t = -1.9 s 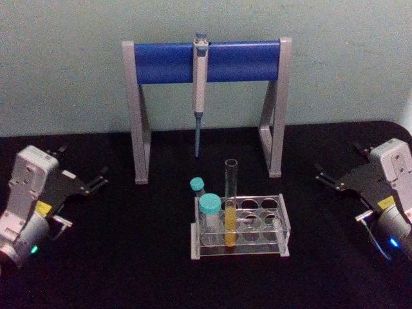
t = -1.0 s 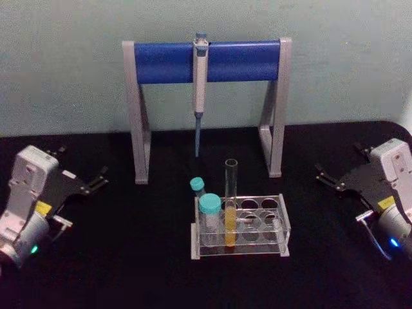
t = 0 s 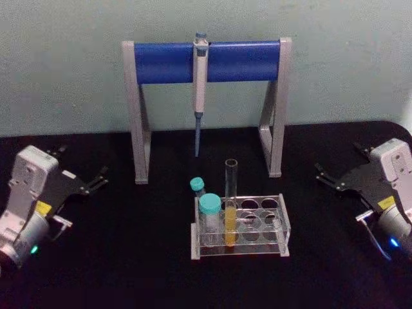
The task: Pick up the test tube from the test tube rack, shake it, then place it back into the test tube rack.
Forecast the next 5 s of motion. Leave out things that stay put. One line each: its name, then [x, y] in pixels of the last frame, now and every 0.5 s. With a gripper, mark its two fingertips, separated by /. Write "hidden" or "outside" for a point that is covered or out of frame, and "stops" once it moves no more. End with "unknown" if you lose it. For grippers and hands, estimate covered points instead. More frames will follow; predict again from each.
robot's right gripper: [320, 165]/[356, 145] [319, 166]/[356, 145] [302, 185]/[339, 162] [267, 202]/[302, 177] [235, 202]/[268, 176] [221, 196]/[252, 172] [216, 193]/[247, 170] [214, 193]/[244, 170] [216, 191]/[241, 172] [224, 185]/[235, 177] [226, 184]/[234, 179]

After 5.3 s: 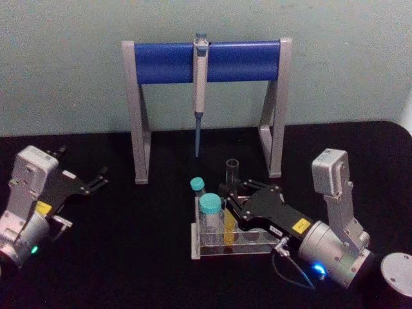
glass test tube with yellow liquid: [230, 202] [232, 200] [239, 172] [244, 143] [245, 136] [270, 136] [260, 140] [241, 144] [254, 137] [254, 150] [250, 168]
robot's right gripper: [224, 185]/[232, 179] [226, 181]/[233, 175] [233, 153]/[241, 146] [239, 123]/[247, 117] [240, 118]/[249, 112] [266, 116]/[275, 111] [249, 139]/[258, 133] [237, 125]/[245, 119] [248, 119]/[256, 114] [268, 126]/[277, 121] [245, 149]/[254, 143]

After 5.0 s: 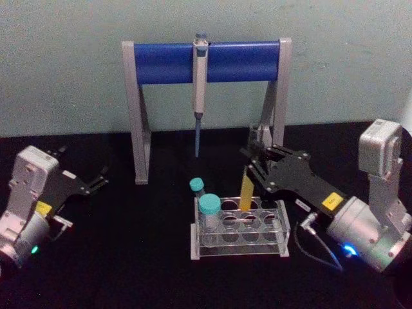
glass test tube with yellow liquid: [250, 168] [254, 154] [257, 141] [265, 137] [277, 157] [274, 154] [267, 145] [260, 135] [260, 136] [259, 136] [255, 140]
robot's right gripper: [245, 149]/[254, 143] [238, 128]/[246, 122] [253, 120]/[261, 115] [260, 119]/[268, 113] [276, 138]/[285, 132] [242, 153]/[251, 146] [242, 125]/[250, 119] [256, 118]/[265, 113] stops

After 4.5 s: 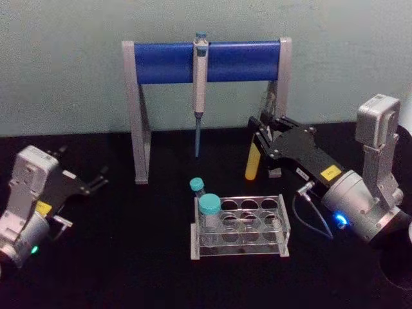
glass test tube with yellow liquid: [259, 136] [255, 140] [250, 150] [242, 175] [238, 187] [237, 194] [235, 201] [233, 206] [233, 205] [230, 204] [229, 203]
robot's right gripper: [255, 118]/[264, 113] [254, 119]/[263, 114] [245, 131]/[254, 125] [234, 164]/[242, 157] [232, 169]/[239, 163] [230, 177]/[238, 171] [229, 184]/[236, 178] [227, 188]/[234, 182] [227, 188]/[234, 183] [221, 192]/[238, 179] [215, 198]/[245, 174]

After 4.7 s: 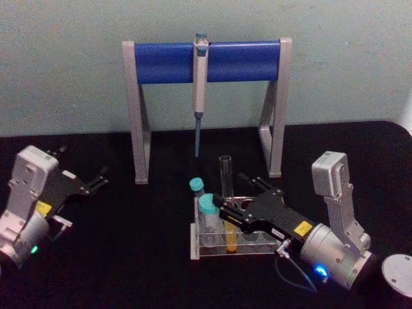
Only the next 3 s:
robot's right gripper: [218, 194]/[241, 176] [215, 198]/[245, 174] [219, 176]/[251, 149] [282, 130]/[326, 111] [305, 170]/[347, 157] [300, 199]/[338, 188] [297, 203]/[335, 191]

